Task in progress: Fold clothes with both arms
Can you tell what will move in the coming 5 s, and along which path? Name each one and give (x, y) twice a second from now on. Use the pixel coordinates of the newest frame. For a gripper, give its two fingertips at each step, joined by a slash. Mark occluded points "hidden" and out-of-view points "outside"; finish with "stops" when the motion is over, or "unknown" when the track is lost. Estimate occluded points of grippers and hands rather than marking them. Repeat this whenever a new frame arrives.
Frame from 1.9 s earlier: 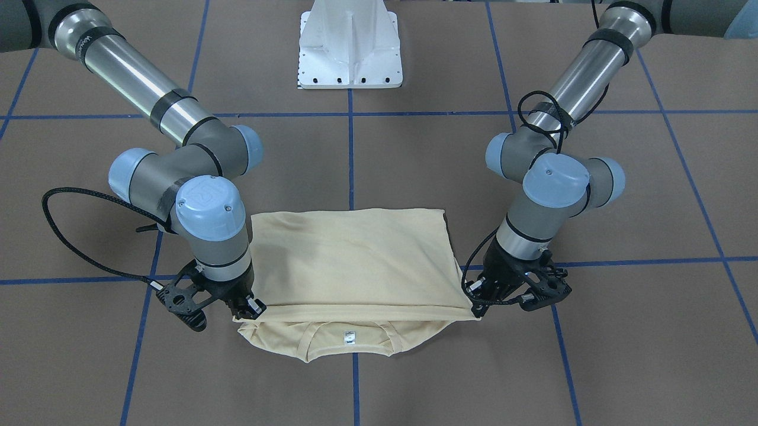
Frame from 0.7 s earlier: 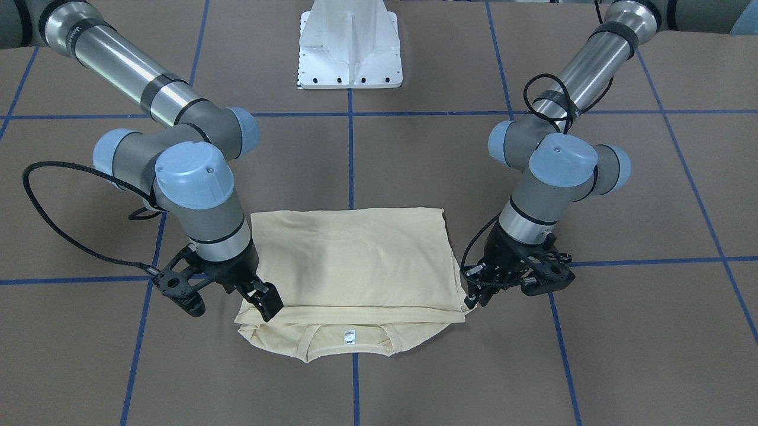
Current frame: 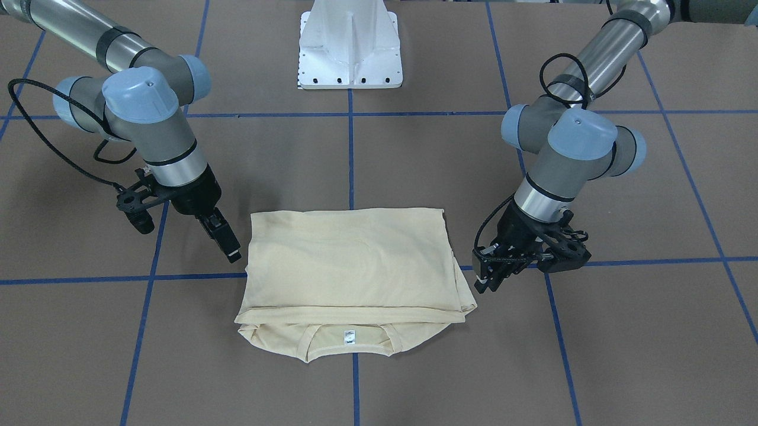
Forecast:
cream T-shirt: (353, 279) (353, 279) (353, 279) (353, 279) (353, 279) (353, 279) (343, 254) (330, 223) (320, 198) (316, 184) (313, 173)
robot's left gripper: (490, 290)/(478, 291) (490, 288)/(478, 290) (492, 287)/(481, 289) (493, 287)/(481, 289) (492, 287)/(480, 288) (492, 287)/(480, 289) (492, 288)/(480, 289) (487, 287)/(476, 288) (471, 271)/(460, 272) (441, 232)/(430, 231) (441, 191)/(427, 190)
robot's right gripper: (237, 260)/(217, 234) (258, 245)/(241, 223) (268, 235)/(251, 215) (268, 233)/(251, 213) (266, 232)/(248, 212) (264, 230)/(251, 215) (257, 218)/(256, 217) (262, 160)/(262, 160) (278, 80)/(277, 80) (286, 62)/(272, 51) (275, 97)/(254, 75)

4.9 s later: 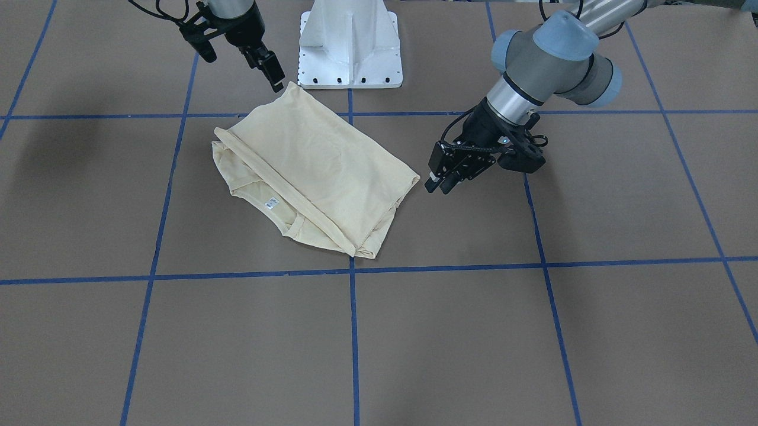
cream T-shirt: (313, 173) (313, 173) (313, 173) (313, 173) (313, 173) (313, 173) (313, 173) (313, 173) (341, 196) (372, 222) (391, 237)
robot's left gripper: (440, 193)/(427, 192) (430, 184)/(412, 185) (424, 180)/(407, 181) (423, 180)/(407, 182) (424, 182)/(408, 184) (423, 183)/(409, 184) (421, 183)/(411, 184) (416, 183)/(416, 183) (446, 218)/(446, 218) (458, 286)/(458, 286) (478, 306)/(469, 306)
robot's right gripper: (279, 90)/(257, 68) (258, 137)/(238, 114) (255, 157)/(235, 133) (254, 162)/(233, 138) (254, 164)/(233, 139) (254, 165)/(233, 140) (253, 167)/(233, 142) (254, 168)/(233, 143) (253, 169)/(232, 144) (255, 172)/(234, 147) (283, 173)/(260, 152)

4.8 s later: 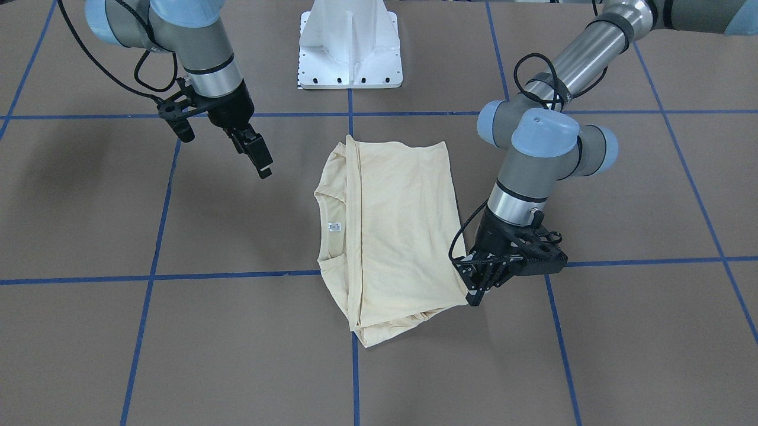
robot's left gripper: (471, 304)/(471, 304) (483, 296)/(461, 297) (509, 249)/(489, 246) (531, 227)/(512, 222) (535, 227)/(515, 223) (533, 226)/(514, 222) (532, 226)/(512, 222) stops
robot's right gripper: (267, 176)/(246, 153) (309, 164)/(285, 148) (343, 142)/(308, 135) (357, 138)/(319, 145) (362, 142)/(343, 146) (362, 139)/(346, 143) (350, 145)/(349, 146) (325, 144)/(324, 144) (327, 146)/(326, 146) (349, 151)/(319, 151) (348, 161)/(317, 149)

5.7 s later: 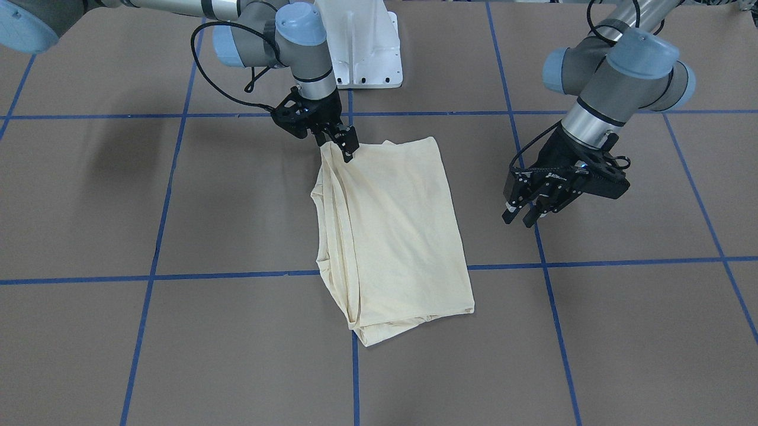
robot's left gripper: (525, 226)/(505, 222) (524, 226)/(505, 222) (525, 225)/(505, 222) (523, 224)/(503, 220) (480, 195)/(463, 195) (440, 144)/(426, 147) (436, 134)/(423, 140) (433, 130)/(419, 136) (430, 131)/(419, 136) (428, 133)/(420, 137) (423, 134)/(423, 134)
robot's right gripper: (348, 161)/(323, 145) (346, 161)/(326, 149) (341, 159)/(334, 154) (341, 155)/(339, 154) (339, 149)/(338, 148) (335, 145)/(333, 144) stops

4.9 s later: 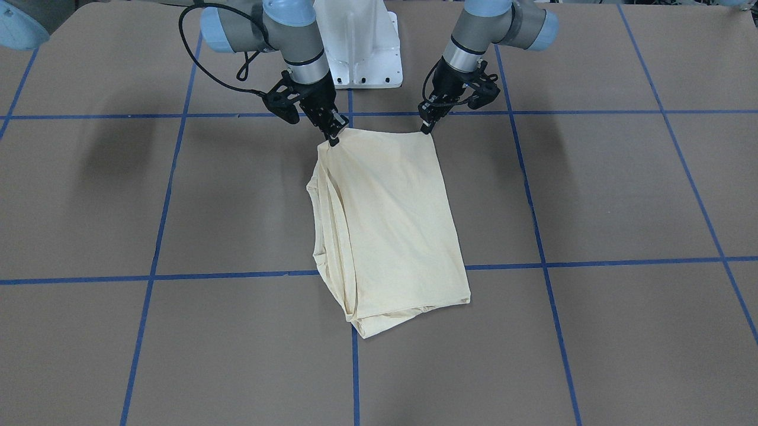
cream T-shirt: (388, 231) (385, 221) (381, 211) (378, 201) (381, 217) (381, 222) stops
robot's left gripper: (424, 135)/(424, 135) (410, 106)/(410, 106) (412, 76)/(412, 76) (443, 136)/(442, 136) (441, 196)/(441, 196) (470, 264)/(467, 265) (494, 270)/(469, 281) (556, 264)/(515, 263) outside/(725, 213) outside outside
robot's right gripper: (335, 144)/(333, 143) (330, 123)/(329, 122) (317, 103)/(316, 102) (326, 159)/(324, 158) (337, 210)/(335, 209) (344, 272)/(331, 264) (335, 314)/(296, 293) (190, 338)/(147, 321) outside outside outside

